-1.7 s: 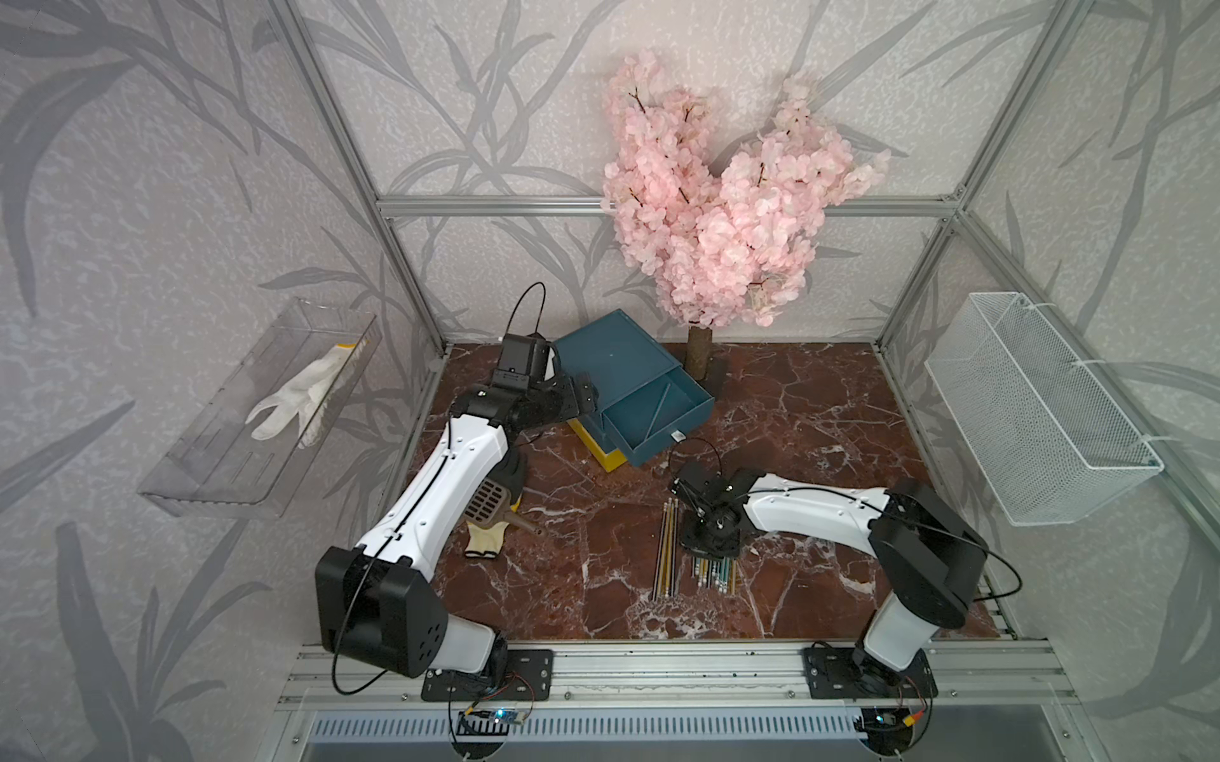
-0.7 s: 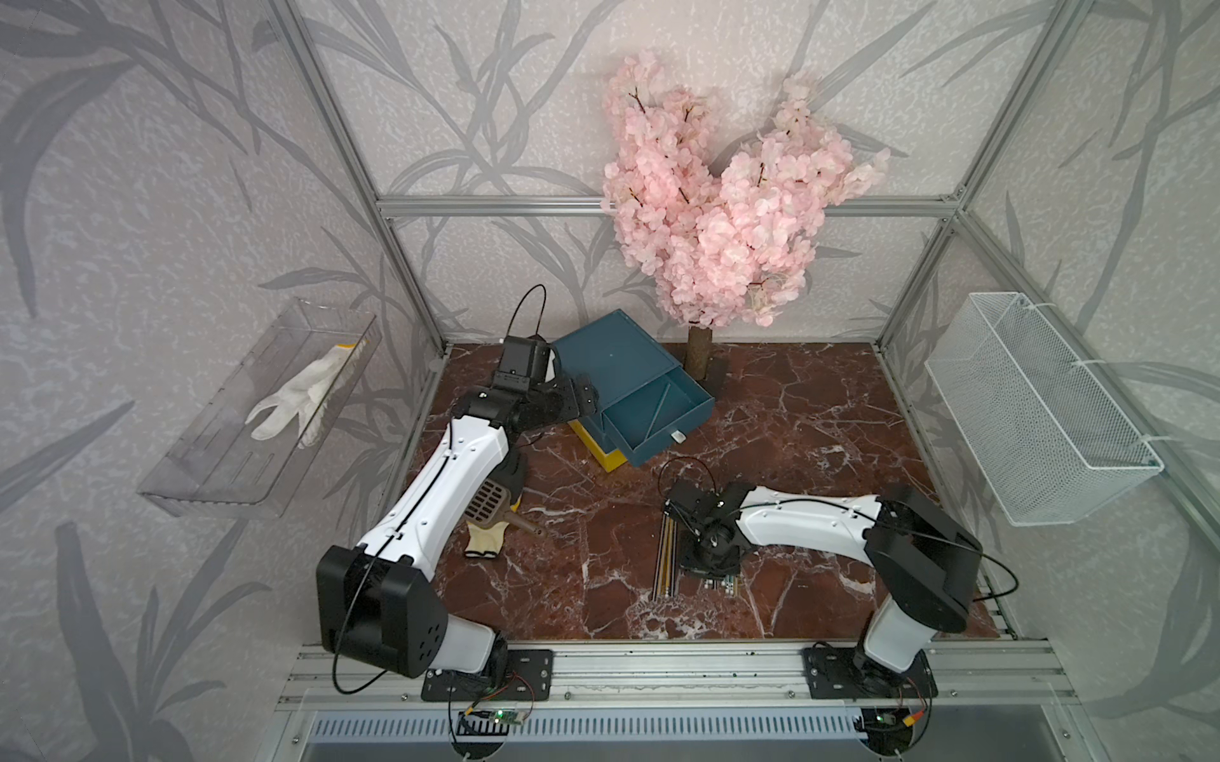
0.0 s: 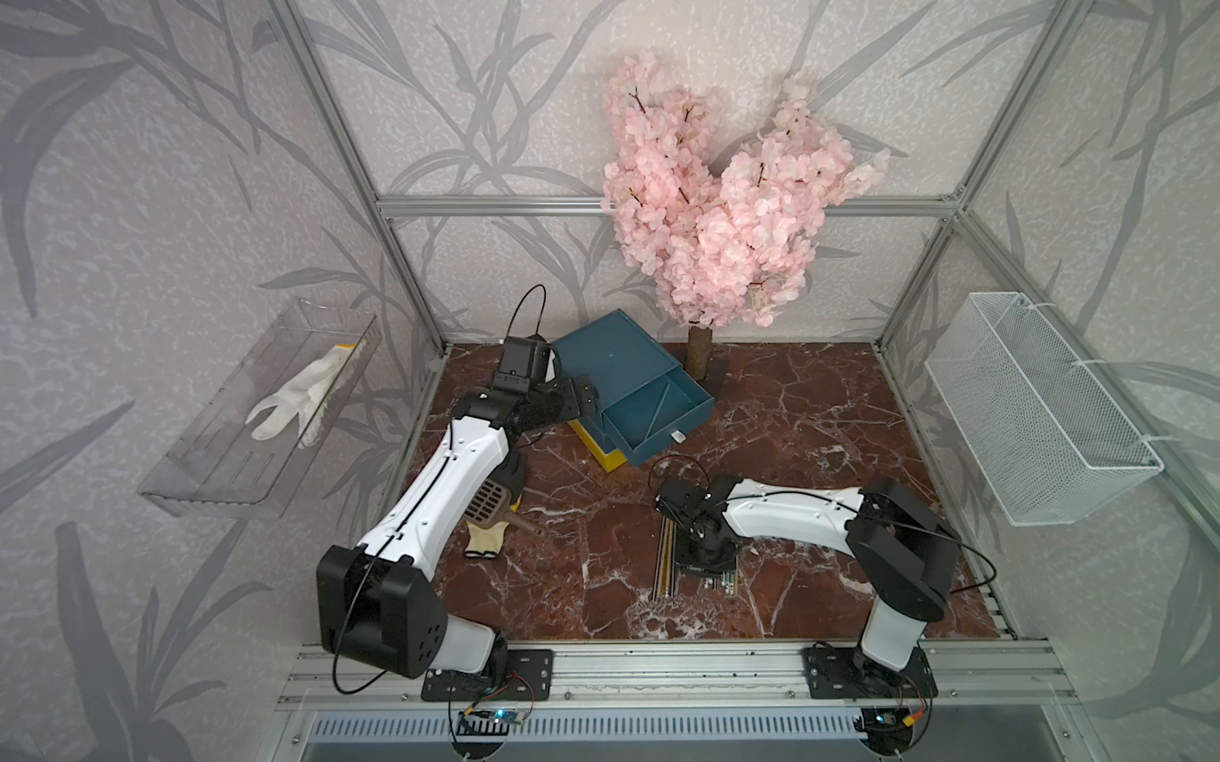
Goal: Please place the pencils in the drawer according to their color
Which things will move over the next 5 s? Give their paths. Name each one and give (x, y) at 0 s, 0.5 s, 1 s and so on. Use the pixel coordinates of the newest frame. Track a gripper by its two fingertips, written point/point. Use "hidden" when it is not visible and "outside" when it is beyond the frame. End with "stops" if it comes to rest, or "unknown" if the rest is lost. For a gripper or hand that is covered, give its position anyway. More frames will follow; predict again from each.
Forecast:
green pencil: (700, 541) (701, 534) (701, 528) (721, 497) (715, 419) (670, 392) (657, 391) (655, 395) (654, 403) (664, 407) (665, 408)
robot's right gripper: (693, 573)/(702, 574) (697, 572)/(700, 572) (699, 564)/(703, 565) (715, 543)/(719, 544) (698, 467)/(701, 468) (651, 432)/(654, 434) (638, 425)/(640, 427) (629, 430)/(632, 431) (617, 424)/(633, 435) (637, 409)/(655, 421) (703, 444)/(723, 456)

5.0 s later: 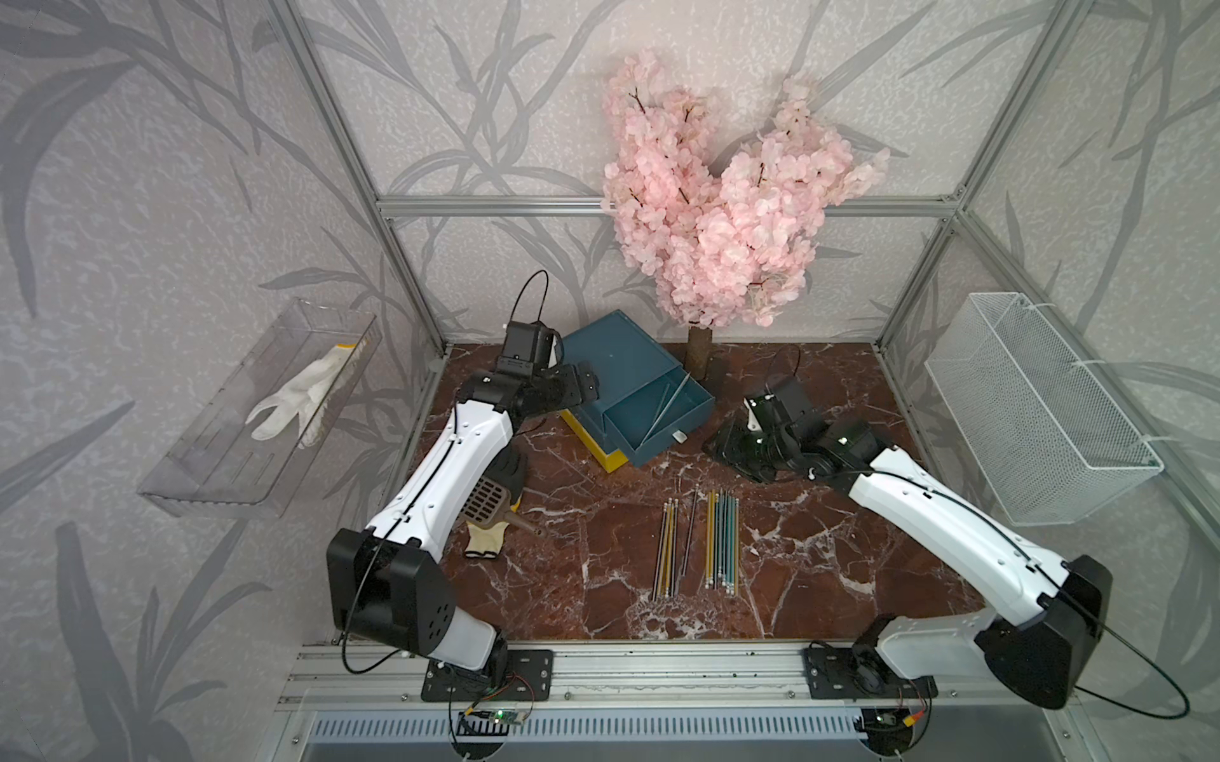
robot's left gripper: (552, 395)/(598, 381) (551, 400)/(597, 386) (552, 400)/(598, 386) (552, 399)/(598, 385) (553, 401)/(599, 386) (558, 409)/(604, 396) (563, 423)/(610, 411) stops
robot's right gripper: (703, 446)/(723, 457) (671, 396)/(692, 406) (662, 389)/(683, 398) (640, 385)/(661, 393) (654, 397)/(675, 406) (716, 501)/(738, 509) (714, 561)/(730, 563) (707, 569)/(718, 571) (714, 572)/(723, 573) stops

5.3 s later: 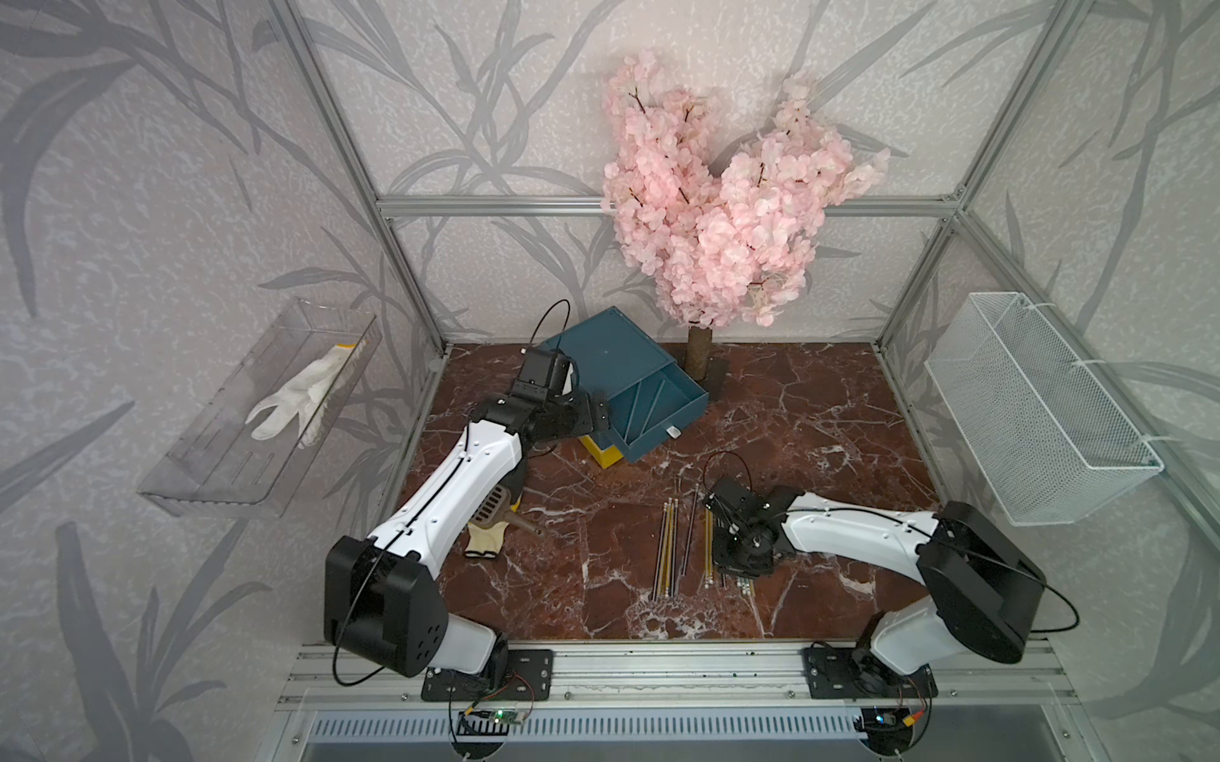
green pencil: (734, 541) (734, 541) (734, 541) (733, 541) (731, 539) (727, 514) (713, 458) (666, 415) (624, 398) (610, 394) (629, 385)
yellow pencil: (709, 541) (709, 541) (709, 541) (709, 541) (745, 546) (772, 549) stops
robot's left gripper: (564, 423)/(610, 412) (565, 423)/(611, 412) (565, 423)/(612, 412) (566, 422)/(612, 411) (566, 422)/(612, 411) (566, 421)/(612, 410) (560, 412)/(607, 400) (537, 387)/(583, 371) (523, 375)/(569, 357) stops
robot's right gripper: (720, 568)/(732, 571) (727, 561)/(737, 563) (726, 563)/(734, 564) (724, 565)/(733, 566) (727, 568)/(731, 568) (722, 554)/(725, 554) (711, 508)/(715, 509) (644, 450)/(647, 452) (600, 427)/(602, 430) (589, 417)/(590, 420) (602, 406)/(604, 409)

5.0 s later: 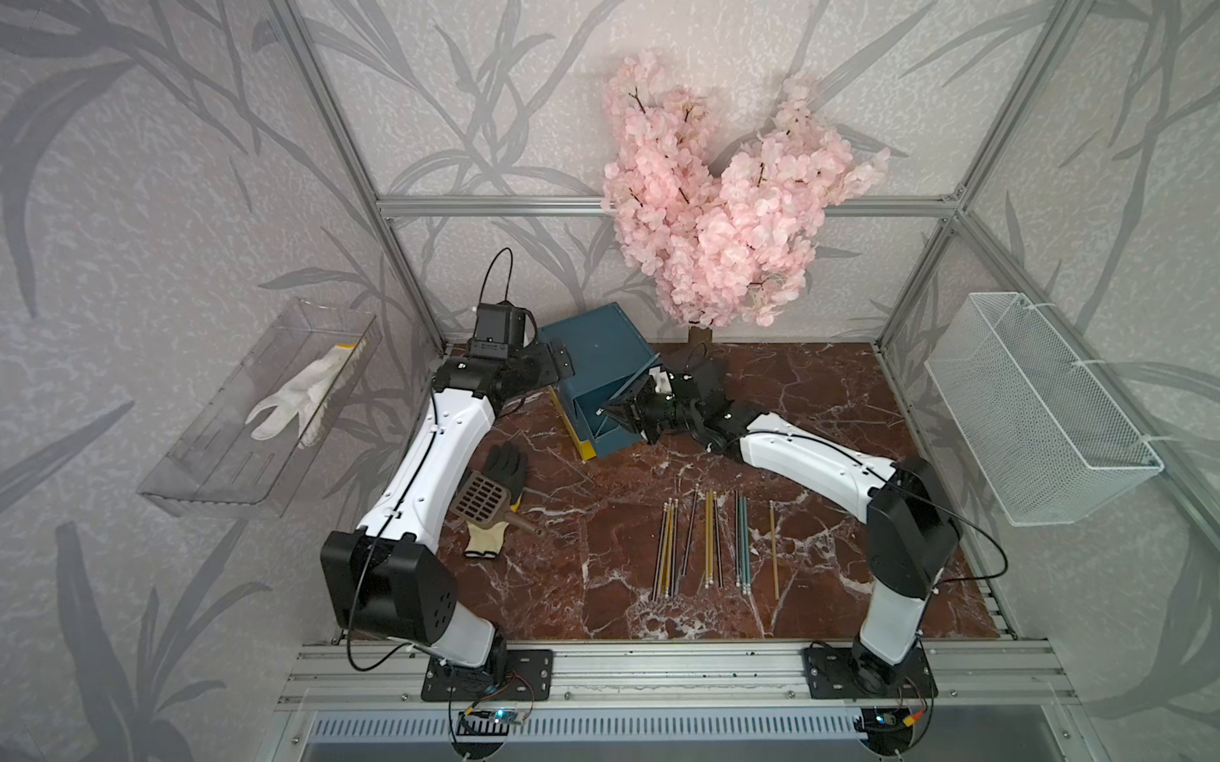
robot's left gripper: (523, 375)/(570, 357) (526, 376)/(572, 358) (530, 378)/(575, 360) (548, 386)/(590, 369) (571, 389)/(613, 372) stops
robot's right gripper: (602, 406)/(604, 409) (600, 397)/(609, 414) (633, 406)/(644, 421) (720, 466)/(738, 479) (674, 400)/(693, 411) (650, 382)/(668, 390) (636, 375)/(655, 382) (639, 372)/(658, 379) (634, 367)/(652, 374) (642, 369)/(660, 377) (629, 353)/(647, 360)

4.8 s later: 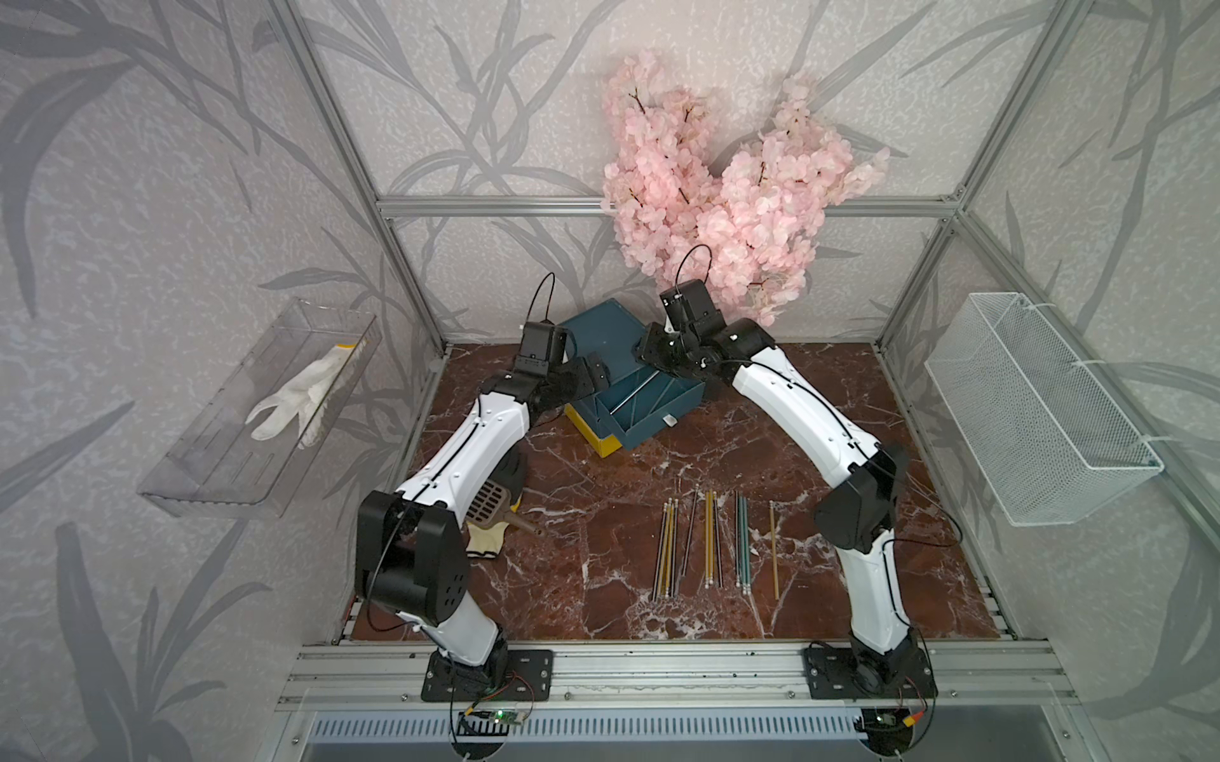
robot's right gripper: (633, 348)/(651, 356) (633, 367)/(651, 374) (669, 390)/(687, 399) (672, 422)/(685, 435) (663, 405)/(672, 418) (667, 397)/(676, 411) (659, 404)/(664, 416) (662, 409)/(663, 410) (680, 431)/(683, 437) (712, 457)/(725, 476) (747, 570)/(771, 573)

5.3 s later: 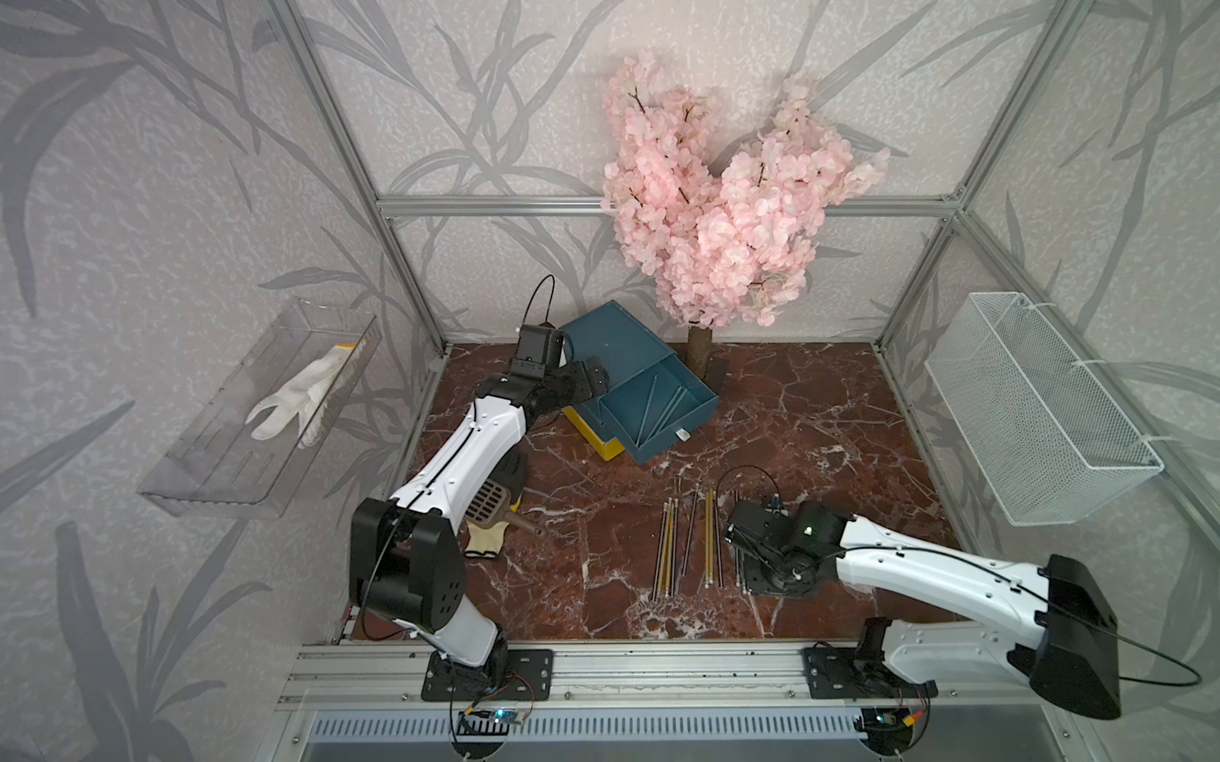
green pencil: (745, 545) (745, 545) (745, 545) (745, 545) (747, 541) (749, 538) (740, 478) (699, 431) (661, 405) (648, 405) (639, 410)
robot's right gripper: (756, 582)/(776, 583) (746, 583)/(762, 584) (748, 582)/(761, 583) (750, 586)/(761, 587) (747, 586)/(755, 587) (757, 586)/(760, 587) (757, 532)/(761, 534) (675, 465)/(678, 467) (646, 429)/(648, 431) (636, 417)/(643, 427) (651, 408)/(662, 423)

